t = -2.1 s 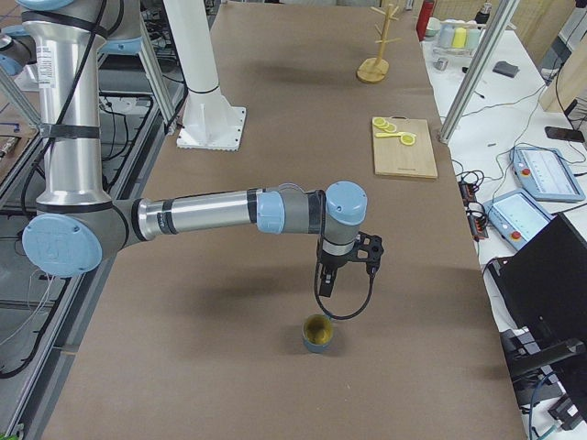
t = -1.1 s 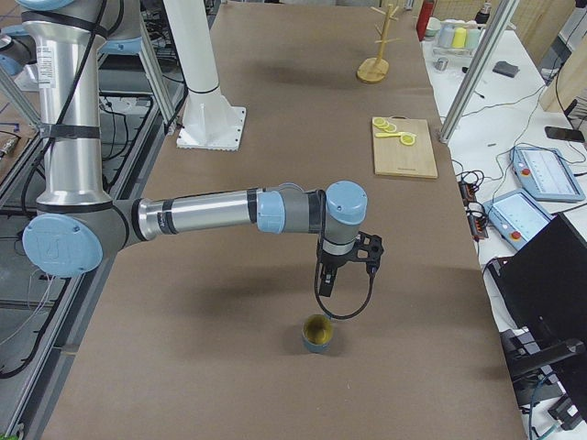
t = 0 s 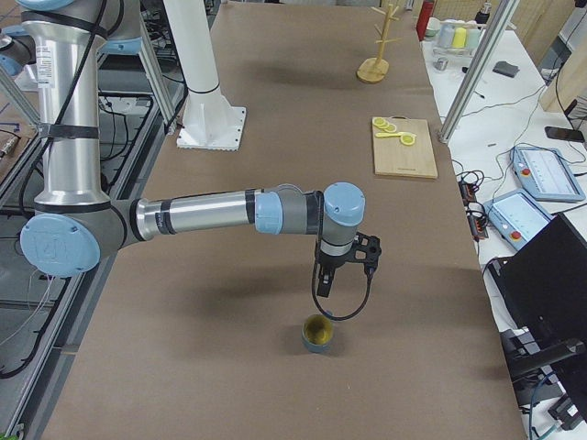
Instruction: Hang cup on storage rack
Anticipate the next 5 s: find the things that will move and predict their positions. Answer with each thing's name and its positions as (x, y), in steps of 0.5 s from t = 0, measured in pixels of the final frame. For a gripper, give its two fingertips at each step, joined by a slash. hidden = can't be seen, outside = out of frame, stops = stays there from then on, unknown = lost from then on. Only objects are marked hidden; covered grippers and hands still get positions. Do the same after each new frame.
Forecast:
blue cup with yellow interior: (317, 334) hidden hidden hidden hidden hidden hidden hidden hidden (392, 192) (377, 170)
robot's right gripper: (328, 261)/(323, 292) (325, 278)/(320, 310) (322, 310)/(316, 343) (322, 323)/(315, 357) (321, 324)/(314, 358) (317, 323)/(311, 355) (317, 324)/(312, 351) (314, 337)/(314, 338) (352, 299)/(352, 300) (394, 226)/(394, 227) (378, 159)/(378, 160)

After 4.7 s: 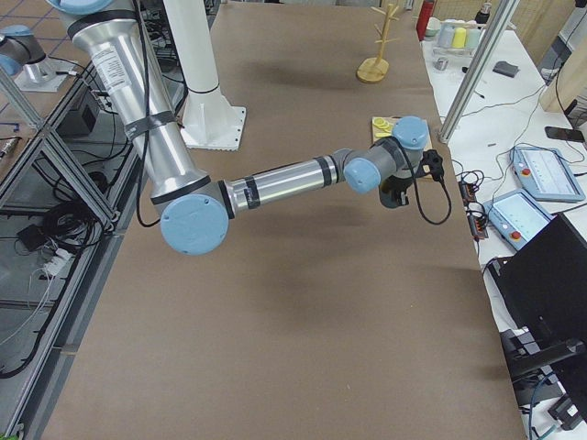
blue cup with yellow interior: (392, 192) (370, 160) (349, 127) (343, 124) stops
robot's left gripper: outside outside outside outside outside outside outside (343, 12)/(330, 13) (344, 54)/(330, 54) (343, 82)/(326, 85) (339, 97)/(322, 100)
robot's right gripper: (394, 199)/(394, 200) (369, 146)/(370, 147) (353, 131)/(353, 132) (347, 126)/(347, 126) (344, 126)/(344, 127) (343, 116)/(348, 124) (357, 103)/(363, 120) (377, 122)/(381, 142) (382, 148)/(384, 169) (381, 161)/(382, 183) (381, 165)/(381, 188)

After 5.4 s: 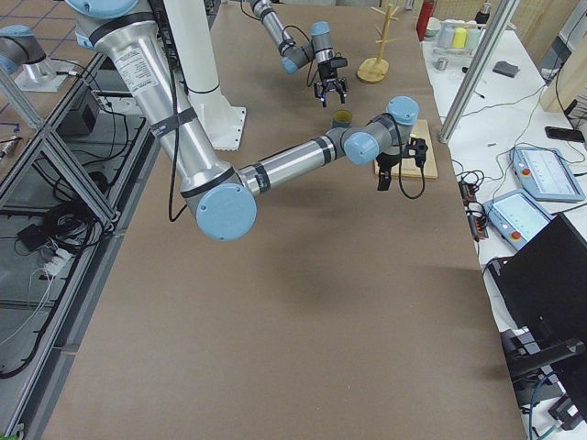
blue cup with yellow interior: (341, 125) (341, 125) (341, 125) (341, 125) (342, 125) (342, 126) (343, 123) (352, 104) (364, 79) (381, 55) (397, 36)
robot's left gripper: (343, 101)/(326, 105) (349, 103)/(333, 108) (350, 108)/(334, 113) (348, 110)/(332, 115) (347, 111)/(332, 116) (343, 114)/(336, 117) (341, 114)/(338, 115) (343, 103)/(339, 104) (353, 75)/(351, 75) (375, 47)/(374, 46) (385, 36)/(386, 33)

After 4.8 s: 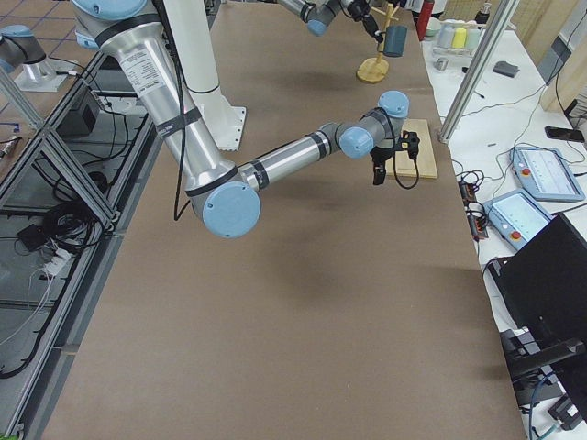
blue cup with yellow interior: (394, 41) (400, 28) (407, 15) (413, 6) (409, 11) (404, 14) (398, 17) (395, 18) (392, 20) (397, 22) (399, 23)
robot's left gripper: (382, 39)/(383, 38) (389, 28)/(390, 25) (394, 17)/(395, 12) (401, 7)/(403, 1) (398, 14)/(399, 9) (392, 18)/(393, 13) (388, 19)/(389, 14) (383, 19)/(385, 14) (382, 21)/(384, 16) (381, 22)/(383, 17) (377, 29)/(383, 10)

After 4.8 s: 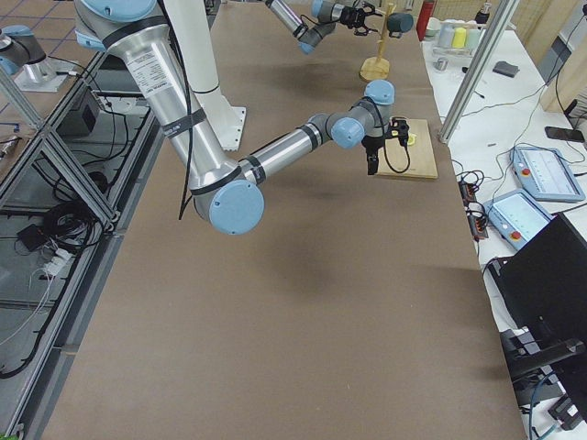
robot's left gripper: (379, 26)/(383, 14) (375, 27)/(381, 6) (365, 12)/outside outside outside outside outside outside outside outside outside
robot's right gripper: (369, 153)/(371, 174) (367, 154)/(369, 174) (365, 160)/(367, 180) (364, 184)/(365, 205) (364, 228)/(366, 253) (357, 259)/(356, 286) (355, 265)/(353, 292) (356, 264)/(354, 291) (355, 257)/(351, 286) (354, 262)/(347, 291) (355, 270)/(346, 300)

